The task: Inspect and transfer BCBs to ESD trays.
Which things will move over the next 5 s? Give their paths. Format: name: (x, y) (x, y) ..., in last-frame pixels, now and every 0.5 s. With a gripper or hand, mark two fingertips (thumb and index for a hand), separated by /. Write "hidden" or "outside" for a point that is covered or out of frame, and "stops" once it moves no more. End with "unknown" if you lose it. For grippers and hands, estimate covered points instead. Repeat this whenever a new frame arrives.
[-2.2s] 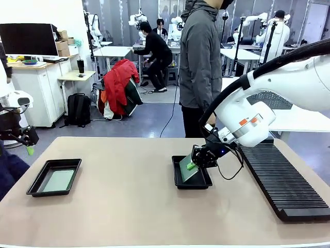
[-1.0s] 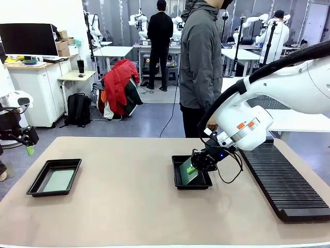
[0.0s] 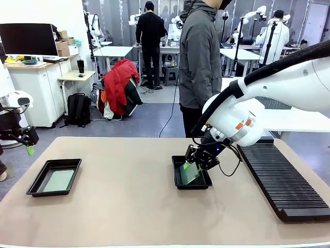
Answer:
human hand: (216, 127)/(212, 129) (216, 126)/(213, 129) (216, 126)/(213, 128) (216, 123)/(213, 126) (217, 120)/(214, 123) (217, 118)/(213, 121) (215, 117)/(212, 120) (215, 117)/(212, 119) (213, 117)/(210, 119) stops
robot's left gripper: (31, 153)/(3, 153) (31, 153)/(3, 153) (31, 153)/(3, 153) (31, 153)/(3, 153) (31, 153)/(3, 153) (31, 153)/(3, 153) (31, 153)/(3, 153) (33, 152)/(5, 152) (66, 145)/(38, 145) (104, 136)/(77, 137) (137, 141)/(111, 142)
robot's right gripper: (196, 173)/(183, 167) (210, 167)/(191, 163) (217, 159)/(195, 158) (217, 159)/(195, 158) (217, 159)/(195, 158) (217, 159)/(195, 158) (217, 159)/(195, 158) (219, 156)/(197, 154) (234, 151)/(213, 144) (244, 153)/(225, 145) (253, 155)/(237, 145)

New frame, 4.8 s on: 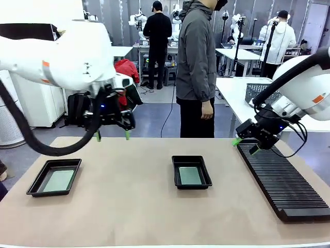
human hand: (212, 116)/(209, 118) (211, 116)/(208, 119) (210, 117)/(207, 120) (209, 119)/(206, 121) (211, 120)/(207, 124) (215, 122)/(210, 126) (215, 123)/(210, 127) (215, 124)/(211, 128) stops
robot's left gripper: (125, 138)/(98, 139) (155, 145)/(129, 146) (175, 155)/(151, 155) (182, 164)/(160, 164) (185, 169)/(163, 169) (186, 169)/(165, 169) (186, 169)/(165, 169) (185, 170)/(166, 170) (183, 172)/(168, 172) (181, 171)/(171, 172) (179, 172)/(173, 172)
robot's right gripper: (249, 153)/(233, 145) (256, 156)/(241, 147) stops

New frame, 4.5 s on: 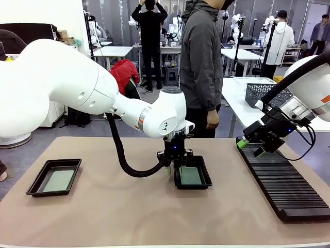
green circuit board: (190, 176) (190, 176) (191, 176) (190, 176) (191, 176) (189, 174) (186, 171) (181, 168) (167, 168) (146, 168) (122, 170)
black ESD tray: (191, 172) (192, 172) (192, 173) (192, 173) (193, 173) (190, 171) (187, 168) (180, 165) (166, 164) (144, 164) (120, 166)
human hand: (218, 126)/(214, 129) (217, 126)/(213, 129) (216, 126)/(212, 129) (213, 123)/(209, 126) (212, 119)/(208, 122) (214, 116)/(210, 119) (214, 115)/(210, 118) (212, 115)/(208, 118) stops
robot's left gripper: (181, 171)/(171, 172) (179, 172)/(173, 172) (176, 172)/(176, 172) (177, 172)/(176, 172) (177, 172)/(176, 172) (177, 170)/(177, 170) (174, 165)/(173, 165) (168, 162)/(168, 162) (154, 162)/(153, 162) (130, 163)/(129, 163) (107, 165)/(106, 165)

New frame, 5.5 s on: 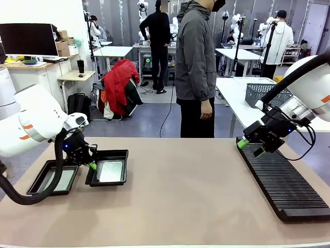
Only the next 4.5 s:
green circuit board: (111, 172) (107, 175) (106, 179) stops
black ESD tray: (108, 168) (104, 171) (103, 176) stops
human hand: (211, 116)/(208, 119) (210, 116)/(207, 119) (210, 116)/(207, 119) (211, 117)/(208, 120) (214, 118)/(211, 121) (219, 120)/(215, 123) (219, 122)/(215, 125) (219, 124)/(215, 127) stops
robot's left gripper: (95, 168)/(94, 168) (90, 171)/(90, 171) (89, 175)/(89, 175) (90, 175)/(89, 176) (90, 175)/(88, 176) (94, 173)/(84, 176) (90, 164)/(69, 168) (80, 157)/(55, 158) (82, 153)/(55, 154) (82, 153)/(55, 154)

